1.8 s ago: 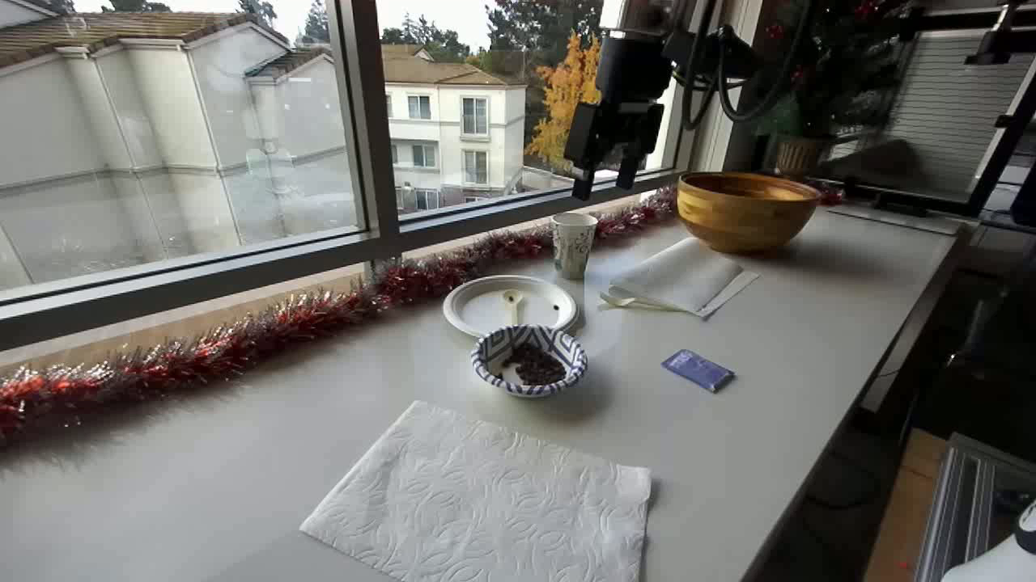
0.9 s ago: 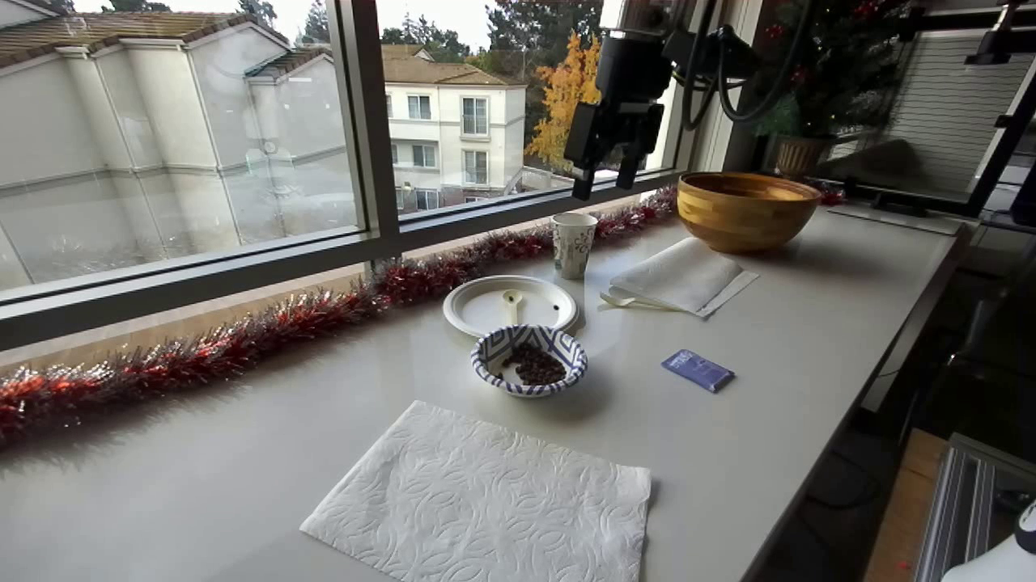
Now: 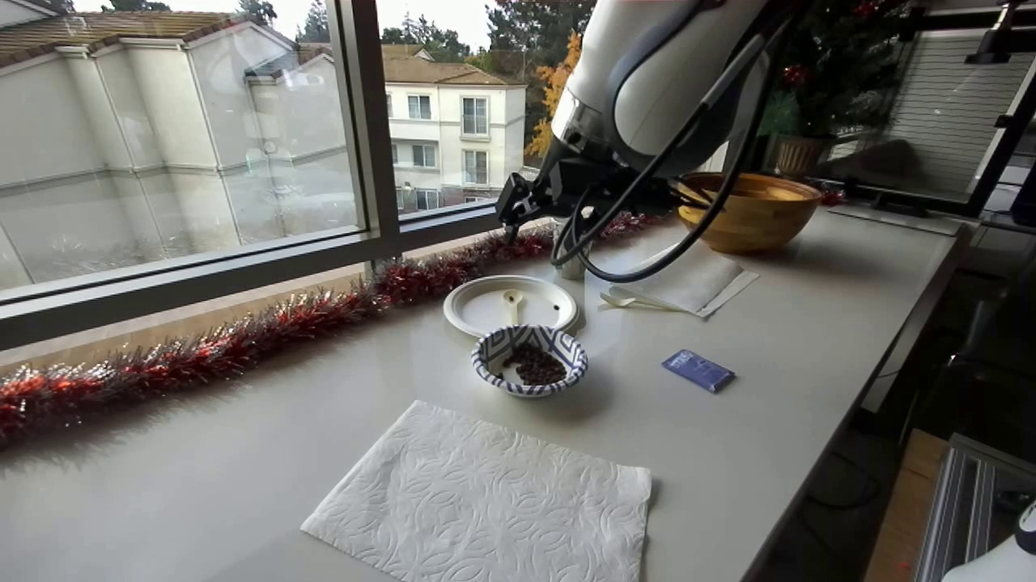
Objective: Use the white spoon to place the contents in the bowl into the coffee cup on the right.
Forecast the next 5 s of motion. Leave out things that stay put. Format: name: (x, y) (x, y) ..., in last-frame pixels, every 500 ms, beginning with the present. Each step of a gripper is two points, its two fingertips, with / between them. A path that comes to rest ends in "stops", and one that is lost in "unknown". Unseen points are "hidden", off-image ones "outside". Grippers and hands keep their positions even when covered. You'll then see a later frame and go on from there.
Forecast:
white plastic spoon: (515, 307) (515, 307) (515, 307) (515, 307) hidden hidden hidden (549, 318) (555, 315) (564, 310) (567, 312)
gripper: (565, 248)/(510, 243) (590, 236)/(541, 232) (553, 280)/(501, 277) (543, 315)/(490, 314) (530, 315)/(492, 314) (519, 315)/(502, 315) (507, 313)/(500, 312) (514, 295)/(507, 295) (547, 288)/(539, 290) (570, 294)/(563, 296) (580, 311)/(572, 315)

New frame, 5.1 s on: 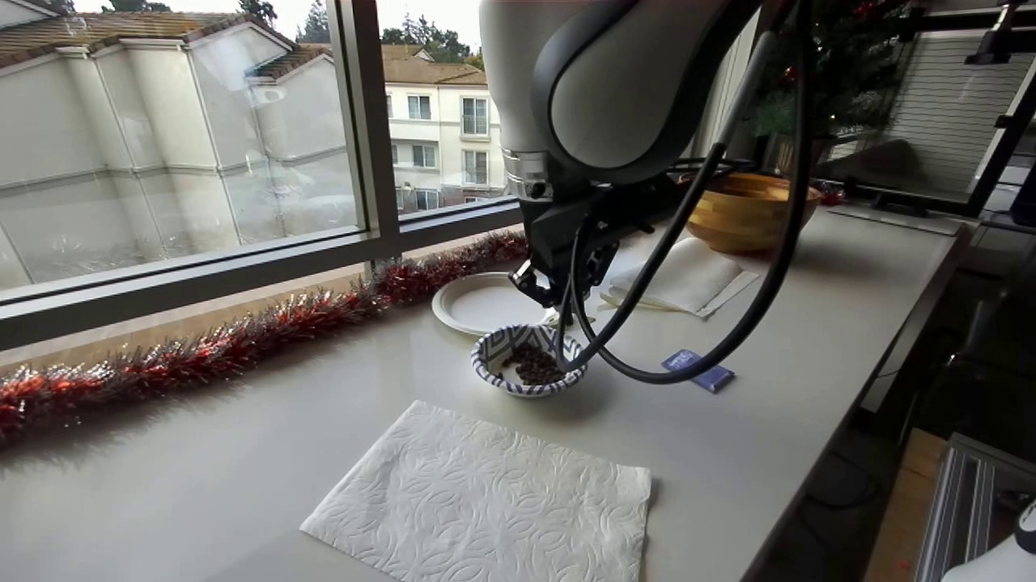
white plastic spoon: (567, 314) (562, 320) (564, 335) (567, 351) (571, 367) (576, 381) (580, 377) (581, 377) (580, 376) stops
gripper: (576, 314)/(567, 318) (569, 322)/(561, 326) (572, 324)/(564, 328) (582, 339)/(574, 344) (581, 361)/(573, 366) (582, 373)/(574, 378) (587, 370)/(579, 375) (589, 369)/(580, 373) (588, 368)/(580, 372) stops

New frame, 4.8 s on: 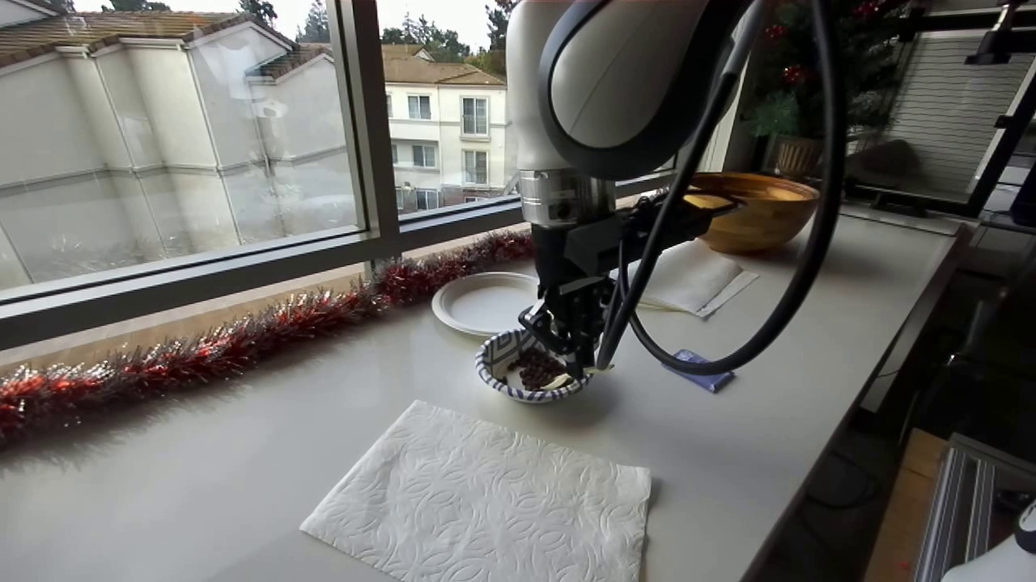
white plastic spoon: (576, 375) (566, 374) (562, 369) (559, 364) (555, 364) (551, 365) (544, 365) (525, 365) (512, 360) (506, 359) (503, 356)
blue and white patterned bowl: (534, 367) (531, 365) (531, 365) (531, 364) (530, 363) (529, 361) (524, 359) (512, 355) (501, 352) stops
small portion of dark beans: (537, 373) (530, 370) (526, 366) (523, 362) (520, 360) (517, 359) (510, 356) (493, 351) (480, 346) stops
gripper: (584, 369)/(576, 373) (575, 366)/(568, 370) (570, 362)/(562, 366) (565, 358)/(558, 362) (565, 358)/(558, 362) (564, 363)/(557, 367) (555, 363)/(548, 367) (535, 363)/(528, 367) (522, 360)/(515, 364) stops

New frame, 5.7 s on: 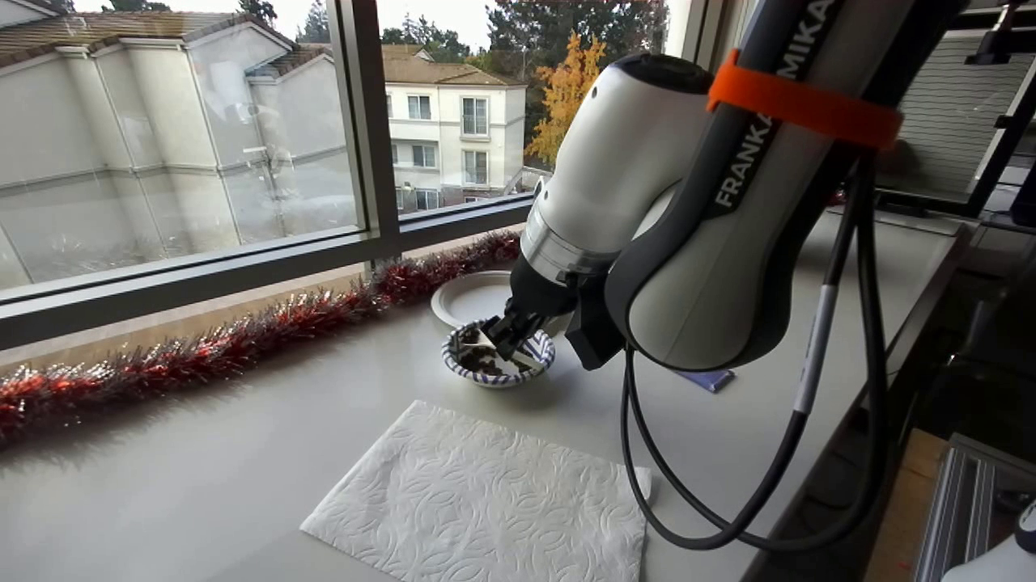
white plastic spoon: (497, 349) (495, 332) (487, 305) (490, 287) (495, 272) (500, 256) (529, 225) (563, 196) (586, 185) (591, 195) (584, 208)
small portion of dark beans: (468, 336) (465, 318) (459, 290) (463, 272) (468, 255) (474, 239) (509, 208) (544, 180) (570, 171) (576, 183) (575, 196)
gripper: (508, 350)/(501, 354) (504, 334)/(498, 338) (497, 309)/(491, 313) (497, 278)/(490, 281) (508, 257)/(501, 260) (507, 258)/(501, 260) (538, 224)/(531, 226) (566, 194)/(560, 195) (590, 182)/(583, 182) (596, 197)/(589, 198) (596, 215)/(590, 217)

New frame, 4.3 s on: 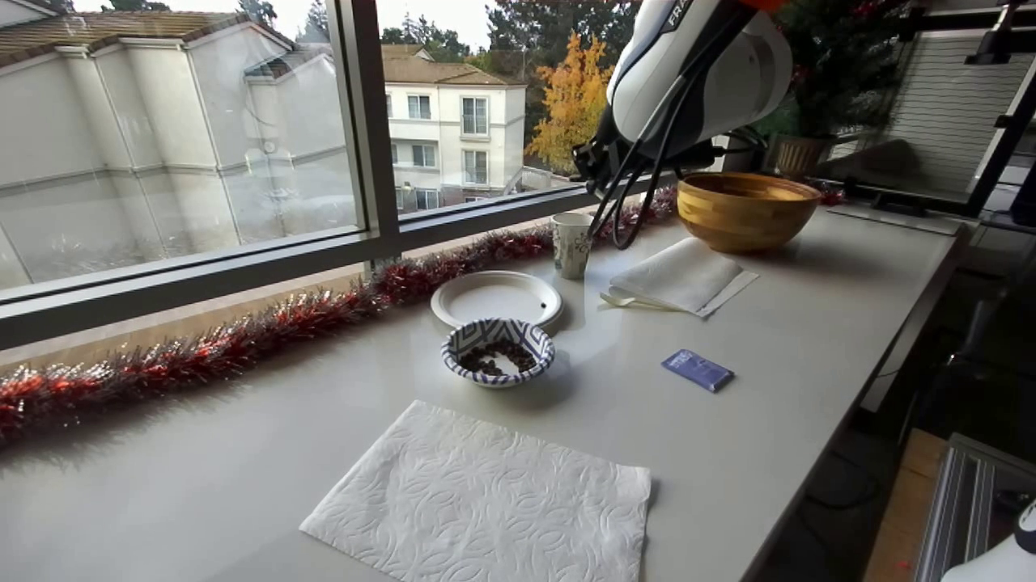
white plastic spoon: (592, 189) (587, 206) (578, 212) (579, 211) (580, 210) (582, 205) (585, 199) hidden hidden hidden (579, 198)
gripper: (596, 189)/(589, 189) (597, 211)/(591, 213) (591, 216)/(585, 218) (591, 214)/(585, 217) (601, 210)/(595, 213) (606, 203)/(601, 207) (608, 201)/(603, 207) (600, 195)/(596, 201) (603, 192)/(600, 198) (603, 187)/(601, 194) (591, 189)/(588, 196)

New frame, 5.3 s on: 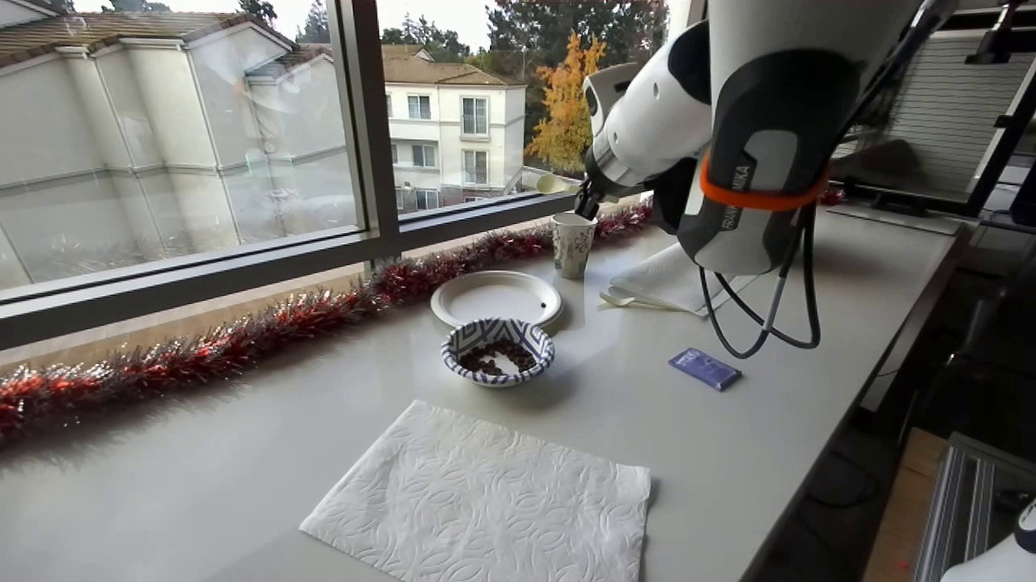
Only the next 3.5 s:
white plastic spoon: (571, 197) (549, 212) (541, 219) (533, 241) (525, 265) (517, 289) (503, 296) (499, 301)
gripper: (583, 191)/(580, 198) (561, 212)/(558, 218) (553, 219)/(550, 225) (532, 266)/(529, 271) (528, 281)/(524, 286) (530, 294)/(526, 297) (512, 295)/(508, 298) (520, 300)/(500, 314)

